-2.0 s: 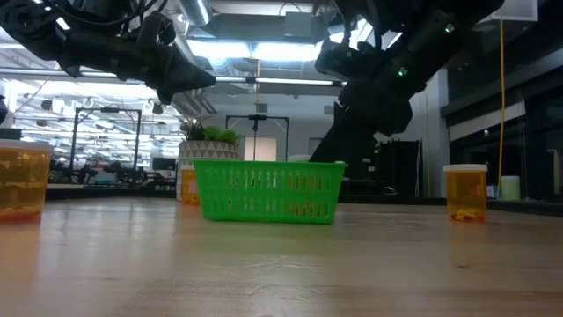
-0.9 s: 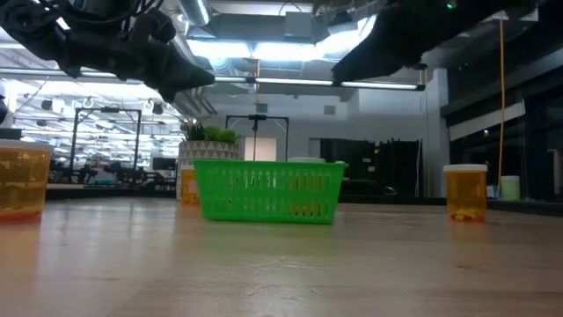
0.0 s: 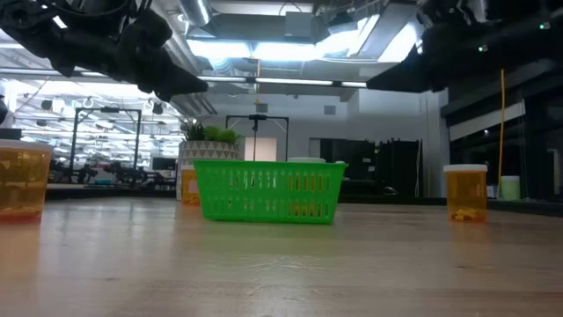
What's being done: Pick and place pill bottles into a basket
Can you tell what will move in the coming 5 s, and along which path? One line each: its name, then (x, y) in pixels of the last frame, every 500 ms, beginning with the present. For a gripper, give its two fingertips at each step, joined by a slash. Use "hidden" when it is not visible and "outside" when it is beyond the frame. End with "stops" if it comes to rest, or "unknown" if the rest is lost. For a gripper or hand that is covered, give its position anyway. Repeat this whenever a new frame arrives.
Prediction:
robot's left gripper: (206, 87)/(206, 87) (205, 93)/(204, 91) (202, 110)/(201, 105) (198, 116)/(199, 112) (179, 149)/(182, 147) (175, 175)/(179, 177) (184, 175)/(189, 177) (192, 170)/(196, 170) (192, 171)/(196, 173) (196, 173)/(200, 176) (196, 173)/(200, 176)
robot's right gripper: (365, 84)/(366, 84) (362, 87)/(362, 87) (361, 89)/(362, 89) (361, 96)/(361, 96) (361, 97)/(362, 97) (361, 97)/(362, 97) (361, 97)/(362, 97) (360, 94)/(361, 93) (359, 88)/(360, 88) stops

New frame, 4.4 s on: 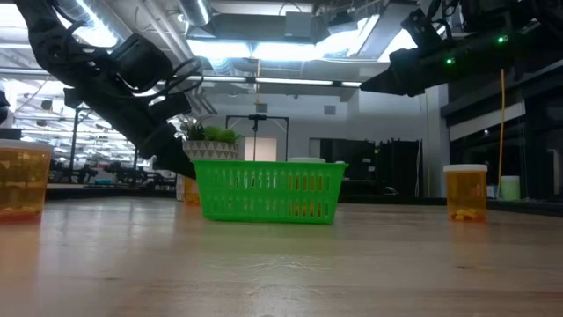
labeled amber pill bottle: (196, 184) (199, 179) (201, 174) (207, 148) (216, 105) (233, 90) (249, 102) (261, 122) (262, 140) (262, 159) (263, 164)
robot's left gripper: (196, 173)/(200, 176) (196, 173)/(199, 176) (197, 171)/(200, 173) (207, 136)/(208, 133) (217, 99)/(212, 90) (227, 68)/(220, 56) (258, 101)/(253, 93) (262, 113)/(257, 107) (256, 140)/(251, 138) (262, 148)/(259, 148) (262, 148)/(259, 148)

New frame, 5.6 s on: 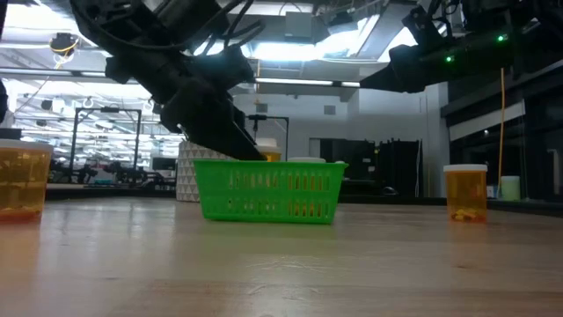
labeled amber pill bottle: (264, 176) (266, 182) (268, 185) stops
robot's left gripper: (264, 159)/(260, 160) (266, 164)/(263, 165) (268, 165)/(266, 167) (268, 165)/(266, 167) (268, 166)/(267, 167) (271, 169)/(270, 171) (271, 169)/(270, 171) (272, 165)/(272, 169) (273, 162)/(272, 167) stops

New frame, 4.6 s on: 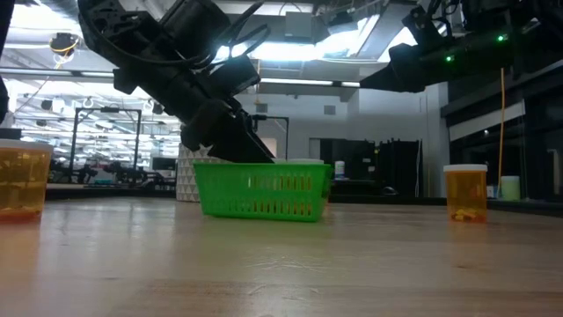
robot's left gripper: (274, 160)/(273, 166) (277, 156)/(276, 161) (278, 156)/(276, 161) (279, 155)/(276, 161) (280, 153)/(278, 159) (289, 139)/(288, 144) (251, 71)/(245, 75) (164, 61)/(145, 52) (88, 68)/(48, 43) (47, 98)/outside (24, 143)/outside
robot's right gripper: (359, 84)/(360, 84) (359, 84)/(360, 84) (359, 84)/(360, 84) (359, 84)/(359, 84) (358, 83)/(359, 84) (358, 84)/(359, 84) (357, 83)/(358, 83) (358, 89)/(358, 89) (358, 93)/(359, 93) (360, 102)/(361, 102) (360, 101)/(361, 102)

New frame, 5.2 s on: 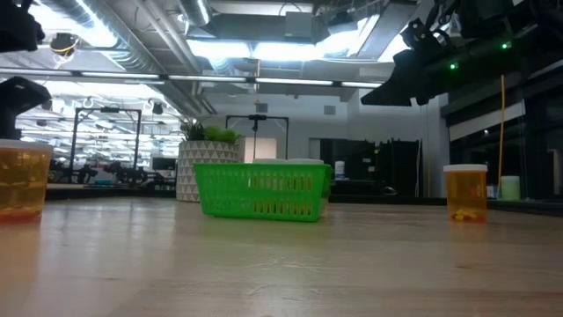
amber pill bottle: (20, 181) (21, 181) (25, 181) (24, 180) (54, 150) (91, 112) (151, 76) (197, 85) (221, 110) (232, 135) (234, 151)
robot's left gripper: (11, 160)/outside (25, 176)/outside (55, 159)/(12, 163) (53, 159)/(8, 163) (52, 158)/(10, 163) (96, 108)/(67, 109) (159, 55)/(151, 58) (199, 69)/(193, 68) (232, 96)/(227, 97) (233, 123)/(230, 127) (235, 137)/(232, 141)

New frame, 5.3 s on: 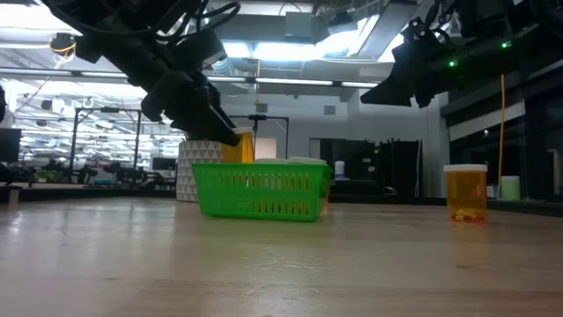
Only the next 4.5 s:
amber pill bottle: (238, 156) (237, 158) (236, 164) (234, 182) (234, 182) (236, 180) (237, 180) (237, 182) stops
robot's left gripper: (240, 137)/(237, 141) (239, 139)/(235, 143) (239, 144)/(236, 148) (237, 161)/(234, 167) (237, 160)/(234, 166) (238, 159)/(235, 165) (239, 158)/(237, 163) stops

